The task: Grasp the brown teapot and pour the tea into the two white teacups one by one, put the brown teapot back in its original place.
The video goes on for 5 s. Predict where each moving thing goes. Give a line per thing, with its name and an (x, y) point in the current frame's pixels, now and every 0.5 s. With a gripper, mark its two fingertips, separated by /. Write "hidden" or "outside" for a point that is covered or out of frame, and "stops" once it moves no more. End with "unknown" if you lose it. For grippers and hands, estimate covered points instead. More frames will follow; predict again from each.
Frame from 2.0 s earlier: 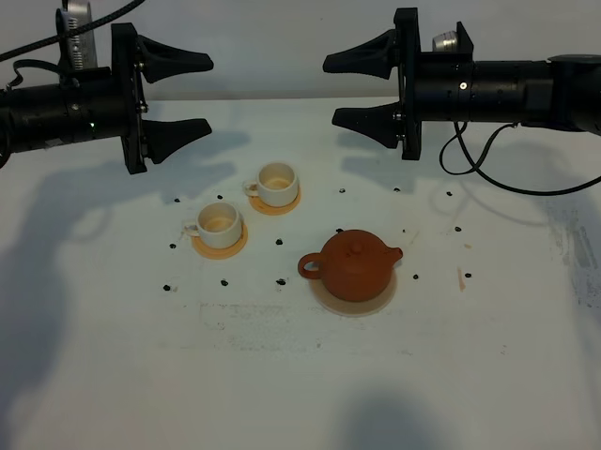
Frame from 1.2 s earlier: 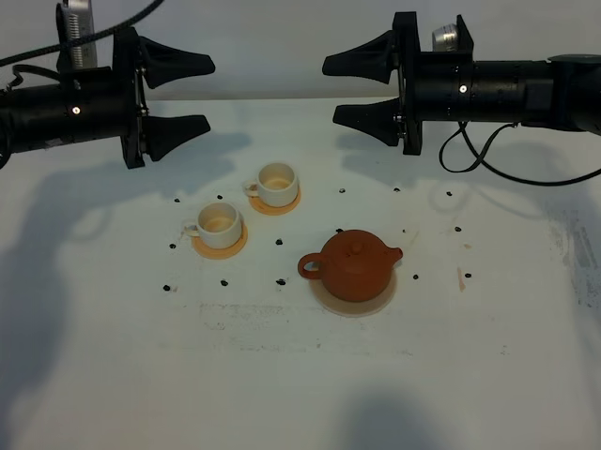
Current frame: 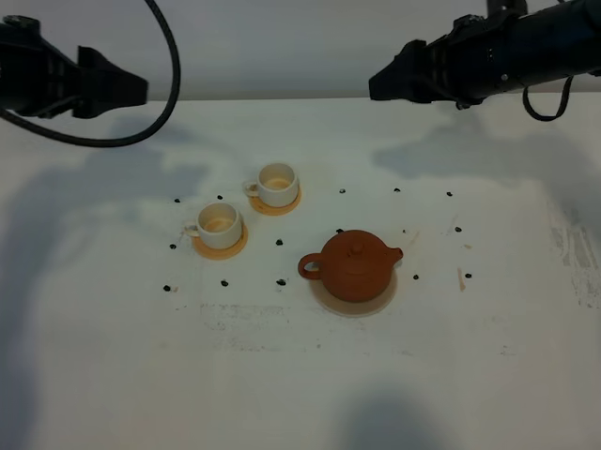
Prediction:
left gripper: (147, 88)/(146, 98) (107, 90)/(104, 99) (59, 141)/(56, 153) outside outside outside outside outside outside outside outside
right gripper: (370, 89)/(399, 90) (371, 102)/(402, 100) (387, 110)/(420, 108) (355, 141)/(389, 137) (322, 171)/(358, 165) (292, 202)/(329, 194) (302, 249)/(340, 231) (303, 258)/(341, 237) (294, 273)/(334, 248) (278, 273)/(319, 245) (275, 252)/(315, 226)

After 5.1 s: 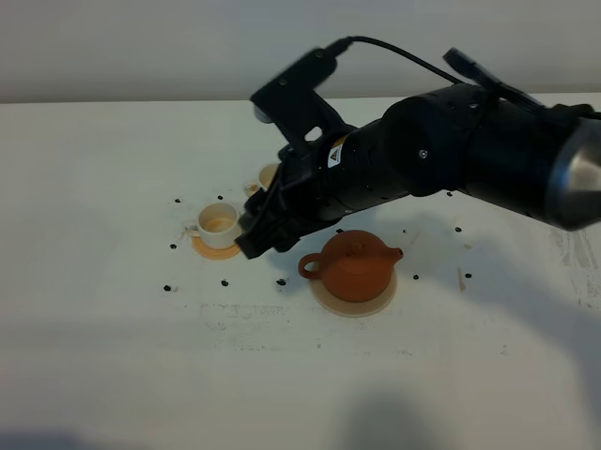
right gripper: (275, 248)/(315, 222) (264, 240)/(306, 213) (266, 253)/(306, 224) (270, 266)/(309, 237) (276, 271)/(315, 242) (284, 273)/(323, 244) (285, 282)/(325, 252) (286, 283)/(326, 253) (283, 290)/(323, 260) (280, 300)/(320, 270) (281, 308)/(322, 278)

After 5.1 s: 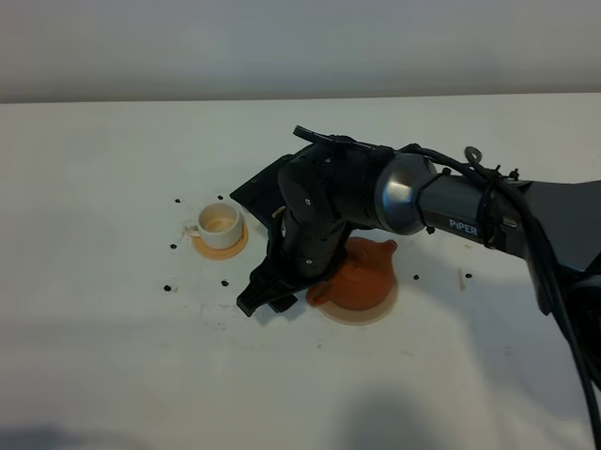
right gripper: (282, 309)/(322, 279) (290, 324)/(330, 294) (291, 329)/(331, 299) (295, 334)/(335, 303) (302, 343)/(342, 312) (307, 353)/(347, 322) (307, 353)/(347, 322) (284, 335)/(326, 304) (298, 272)/(348, 253) (333, 297)/(387, 290) (346, 309)/(399, 306)

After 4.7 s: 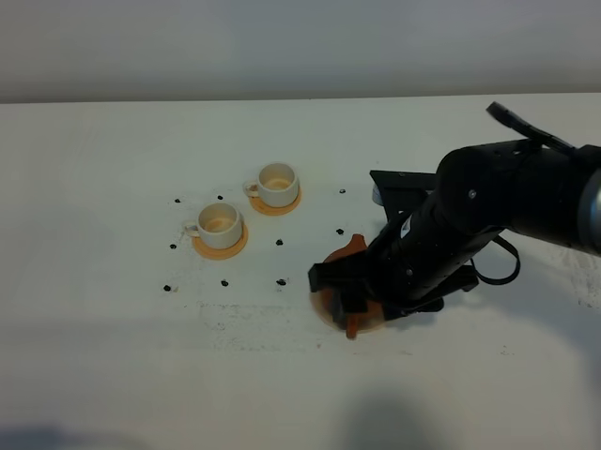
brown teapot: (354, 283) (353, 284) (354, 284) (354, 284) (355, 284) (355, 284) (353, 284) (350, 281) (349, 278) (349, 276) (349, 272)
right gripper: (345, 317)/(398, 315) (347, 303)/(399, 300) (343, 315)/(394, 310) (339, 325)/(390, 318) (337, 327)/(386, 321) (339, 326)/(385, 321) (344, 327)/(381, 323) (343, 327)/(375, 323) (349, 325)/(369, 320) (355, 322)/(367, 317) (359, 316)/(370, 312)

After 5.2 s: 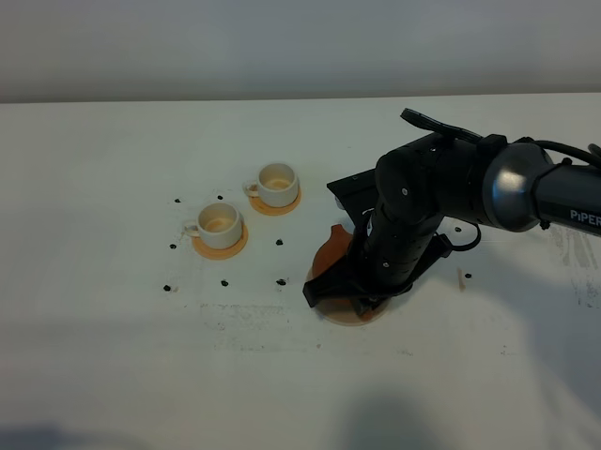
brown teapot: (348, 270) (348, 268) (347, 266) (347, 264) (346, 263) (344, 261) (342, 258) (339, 261) stops
large round tan coaster: (349, 289) (348, 284) (349, 286) (349, 285) (345, 279) (344, 276) stops
right gripper: (361, 313)/(371, 309) (361, 312)/(371, 308) (359, 306)/(370, 302) (359, 304)/(369, 300) (358, 306)/(369, 302) (357, 302)/(368, 298) (356, 298)/(366, 294) (355, 296)/(365, 293) stops

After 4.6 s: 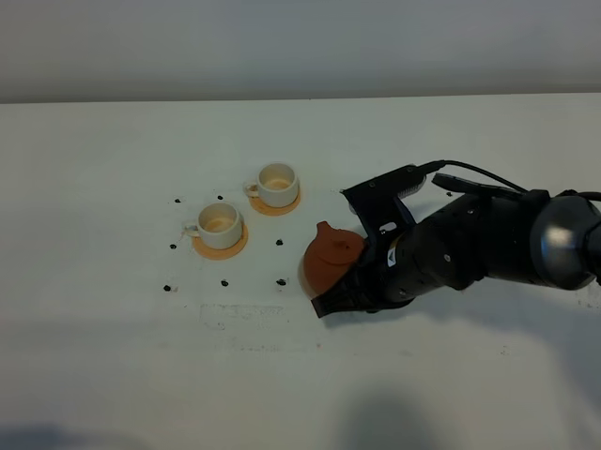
brown teapot: (340, 263) (338, 261) (336, 257) (334, 250) (329, 226) (317, 191) (313, 187) (318, 188) (320, 184) (324, 181) (326, 180)
right gripper: (357, 294)/(367, 291) (356, 292)/(366, 288) (355, 287)/(364, 283) (354, 278)/(363, 274) (350, 253)/(359, 248) (341, 215)/(350, 210) (339, 207)/(347, 201) (345, 206)/(353, 199) (349, 200)/(356, 194) (354, 195)/(360, 189) (356, 194)/(362, 187)

